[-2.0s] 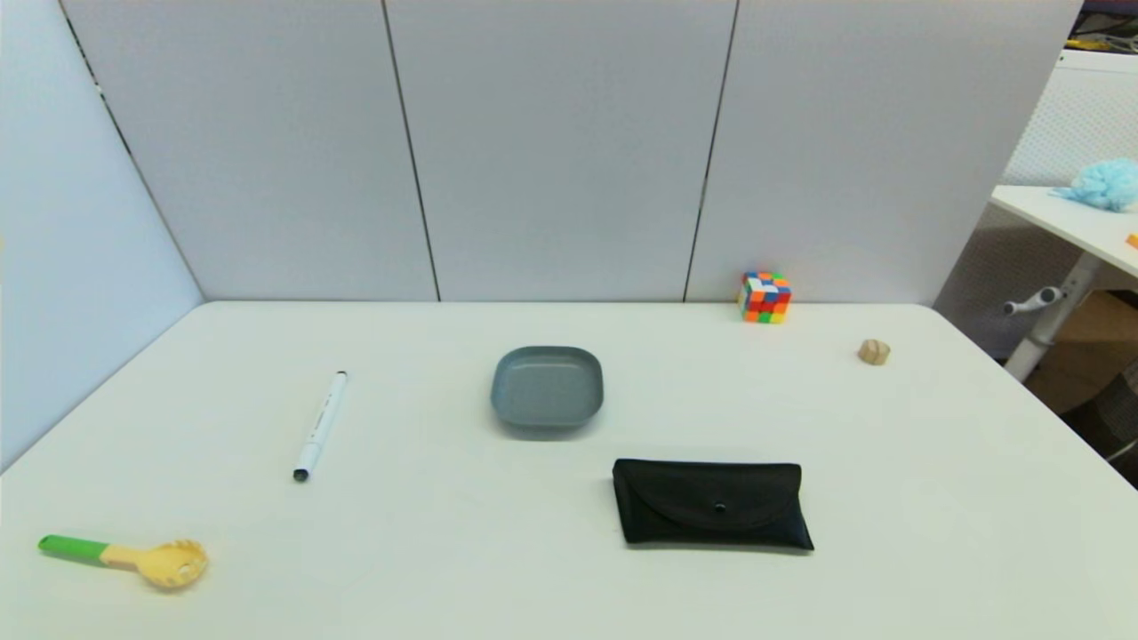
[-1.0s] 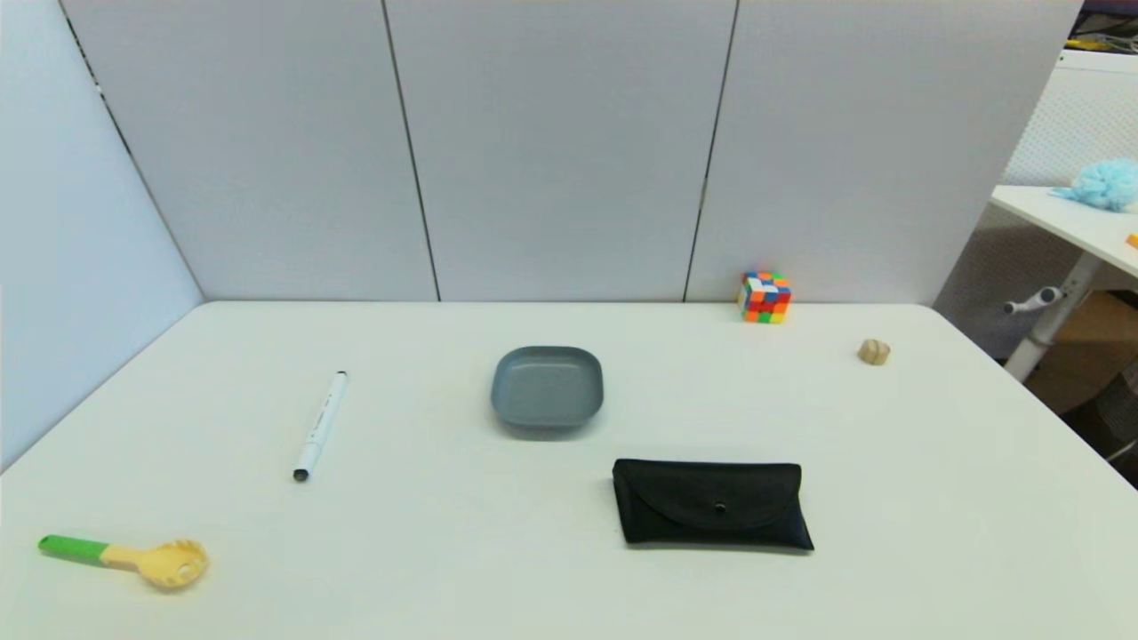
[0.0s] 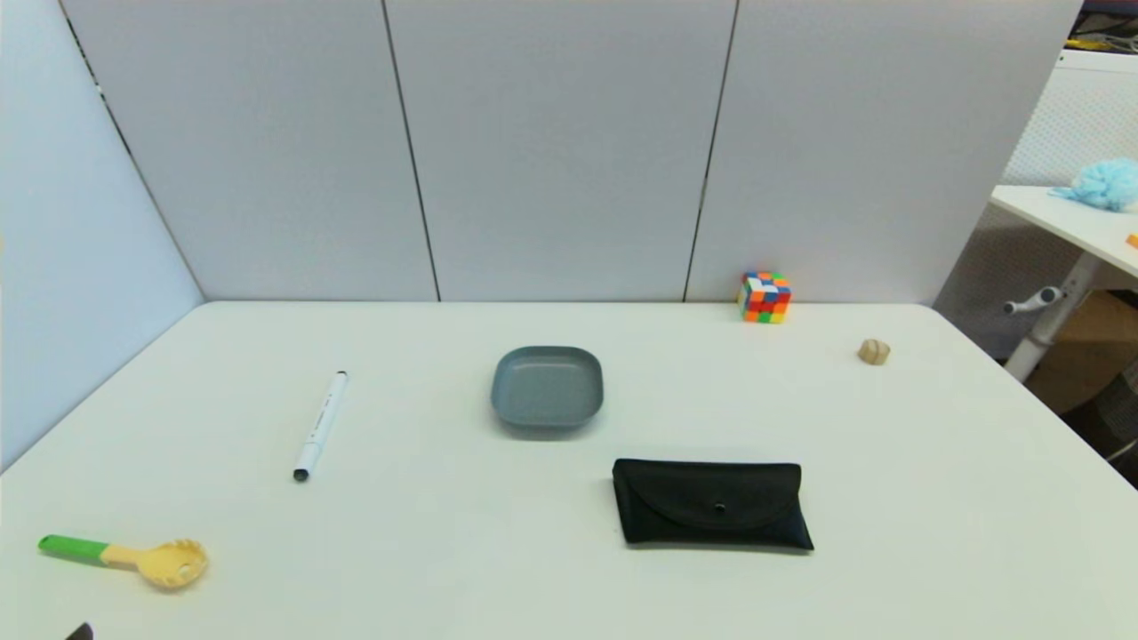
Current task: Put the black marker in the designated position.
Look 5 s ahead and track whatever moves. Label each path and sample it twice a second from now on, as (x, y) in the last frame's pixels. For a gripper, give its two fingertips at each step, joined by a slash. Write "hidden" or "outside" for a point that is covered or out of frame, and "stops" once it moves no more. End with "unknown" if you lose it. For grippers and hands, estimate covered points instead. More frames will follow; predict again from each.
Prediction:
robot's left gripper: outside/(92, 617) (105, 372)/(221, 396) (256, 356)/(339, 379) (280, 385)/(357, 407) (294, 395)/(369, 410) (299, 398)/(372, 412) (301, 403)/(375, 413) (300, 405)/(375, 413) (300, 399)/(375, 405) (301, 404)/(376, 409) (312, 407)/(364, 411)

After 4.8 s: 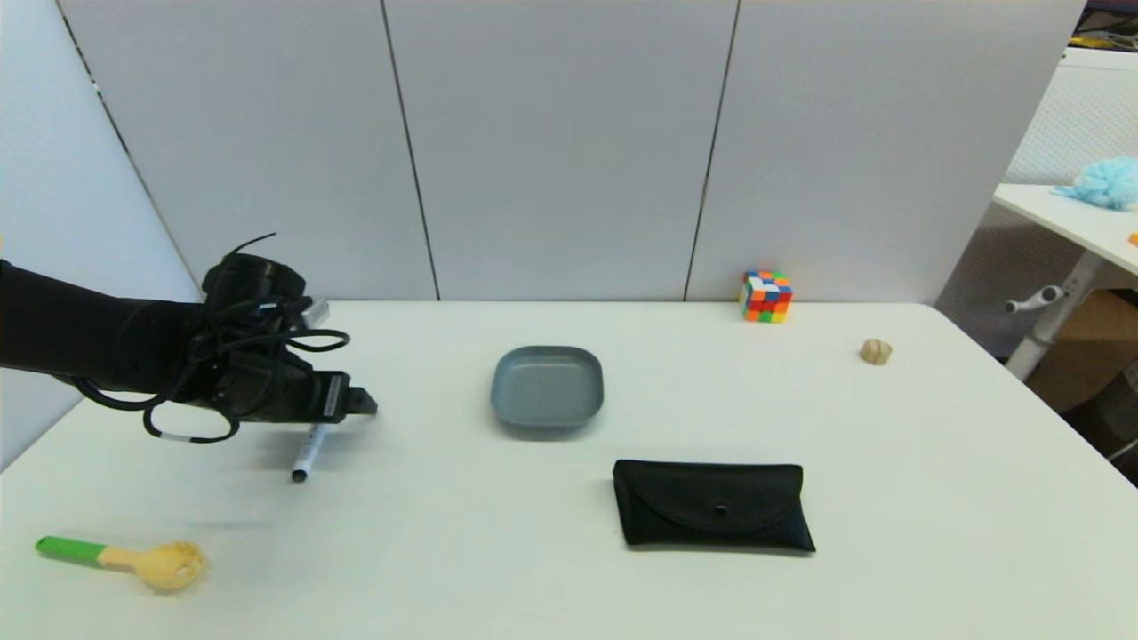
white marker with black ends: (320, 425) (320, 425) (344, 376) (397, 308) (474, 275) (528, 295) (549, 306) (553, 316) (552, 322) stops
robot's left gripper: (301, 404)/(375, 410) (324, 410)/(350, 411) (343, 389)/(351, 390) (413, 279)/(421, 282) (497, 256)/(501, 261) (547, 295)/(550, 301) (567, 299)/(570, 305) (568, 311)/(570, 317) (565, 315)/(567, 321) (565, 308)/(567, 315) (559, 288)/(573, 326)

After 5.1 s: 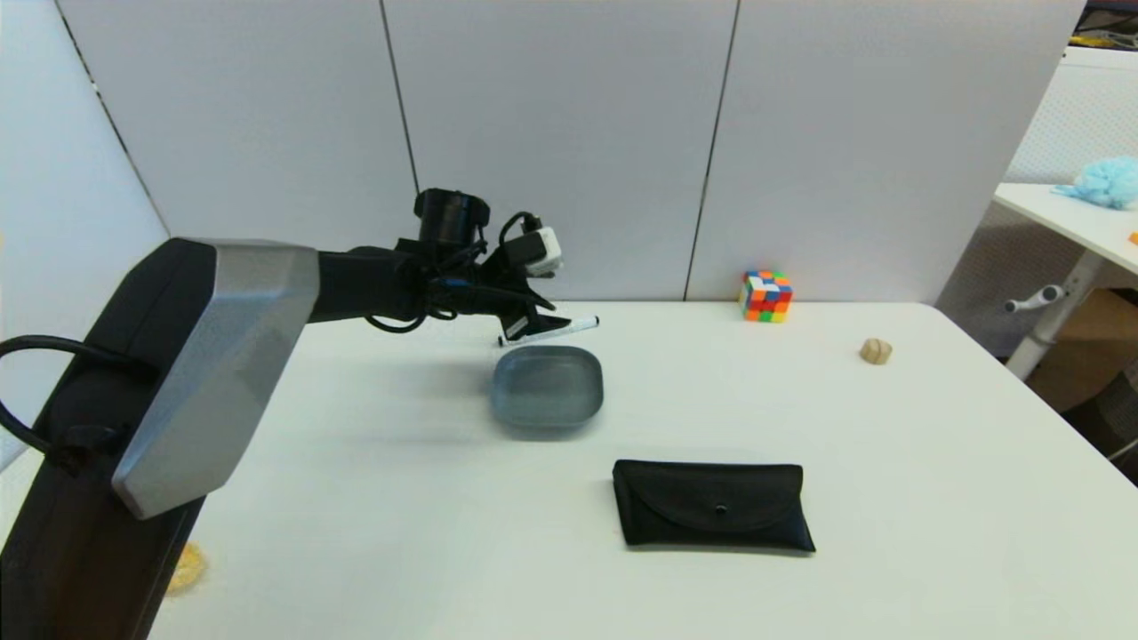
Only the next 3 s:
robot's left gripper: (555, 276)/(571, 320) (508, 241)/(531, 301) (334, 269)/(386, 362) (55, 425)/(172, 511) outside outside outside

